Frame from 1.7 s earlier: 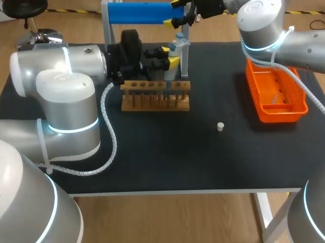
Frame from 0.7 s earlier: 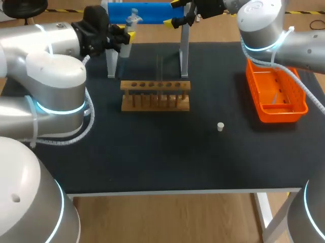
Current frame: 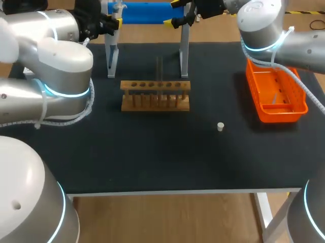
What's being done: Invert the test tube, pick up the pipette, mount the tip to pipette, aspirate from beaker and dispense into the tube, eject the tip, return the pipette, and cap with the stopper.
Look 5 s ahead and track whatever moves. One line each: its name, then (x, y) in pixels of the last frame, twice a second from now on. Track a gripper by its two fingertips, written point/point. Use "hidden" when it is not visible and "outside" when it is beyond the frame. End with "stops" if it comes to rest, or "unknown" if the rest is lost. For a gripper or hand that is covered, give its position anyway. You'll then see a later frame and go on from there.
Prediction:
white and blue pipette: (115, 28) (114, 25) (114, 22) (117, 19) (120, 18) hidden hidden hidden hidden hidden (121, 25)
robot's left gripper: (115, 17)/(120, 20) (110, 13)/(116, 15) (112, 12)/(118, 14) (115, 9)/(122, 10) (116, 8)/(123, 8) (117, 8)/(123, 9) (119, 12)/(125, 12) (114, 14)/(132, 15) (119, 6)/(144, 9) (131, 14)/(154, 25) (141, 35)/(156, 52)

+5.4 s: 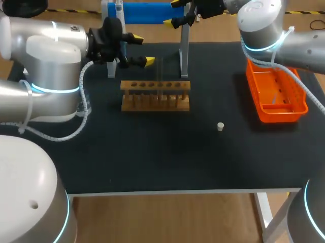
robot's left gripper: (144, 41)/(154, 58) (149, 46)/(155, 63) (156, 50)/(160, 66) (161, 55)/(166, 72) (165, 60)/(170, 77) (167, 61)/(172, 78) stops
robot's right gripper: (163, 23)/(169, 7) (163, 23)/(169, 7) (163, 23)/(169, 7) (163, 23)/(169, 7) (163, 23)/(169, 7) (163, 23)/(169, 7) (163, 23)/(169, 7) (163, 23)/(169, 7) (163, 23)/(169, 7) (163, 23)/(169, 7) (180, 36)/(186, 19)

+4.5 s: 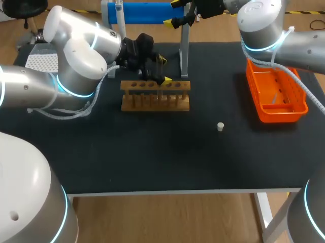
robot's right gripper: (163, 23)/(169, 7) (180, 36)/(186, 19) (216, 69)/(222, 51) (235, 105)/(241, 85) (236, 121)/(242, 101) (234, 121)/(240, 101) (233, 122)/(240, 103) (227, 125)/(235, 106) (220, 128)/(229, 110) (216, 129)/(224, 115) (217, 129)/(222, 120)

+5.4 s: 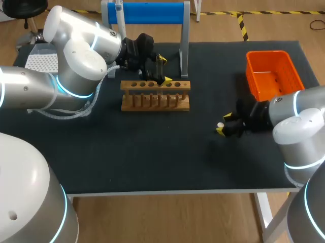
small white stopper: (220, 127) (220, 127) (220, 127) (220, 127) (220, 127) (220, 127) (219, 124) (219, 119) (216, 109) (209, 80) (201, 61)
robot's right gripper: (216, 131)/(222, 121) (216, 131)/(221, 122) (215, 130)/(220, 122) (215, 130)/(219, 123) (215, 130)/(219, 123) (216, 130)/(219, 123) (216, 129)/(219, 125) (217, 128)/(219, 125) (214, 113)/(216, 110) (207, 80)/(208, 76) (199, 61)/(199, 57)

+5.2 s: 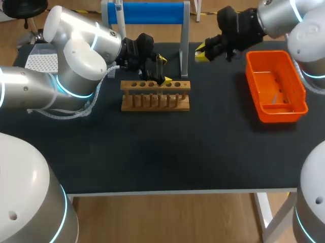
small white stopper: (198, 56) (183, 55) (179, 56) (175, 57) (169, 55) (165, 53) (164, 53) (162, 54) (161, 54) stops
robot's right gripper: (195, 59)/(196, 54) (181, 59)/(181, 55) (176, 60)/(176, 56) (172, 60)/(172, 56) (166, 58)/(166, 54) (163, 55)/(162, 52) (160, 55)/(160, 52) (158, 55)/(158, 52) stops

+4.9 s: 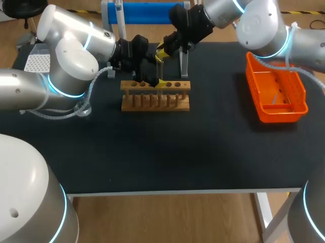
robot's right gripper: (157, 56)/(157, 52) (157, 58)/(157, 54) (157, 57)/(157, 53) (158, 56)/(158, 52) (158, 56)/(158, 52) (158, 58)/(158, 55) (158, 61)/(158, 58) (165, 64)/(166, 49) (177, 60)/(177, 46) (176, 50)/(176, 49) (169, 50)/(169, 50)

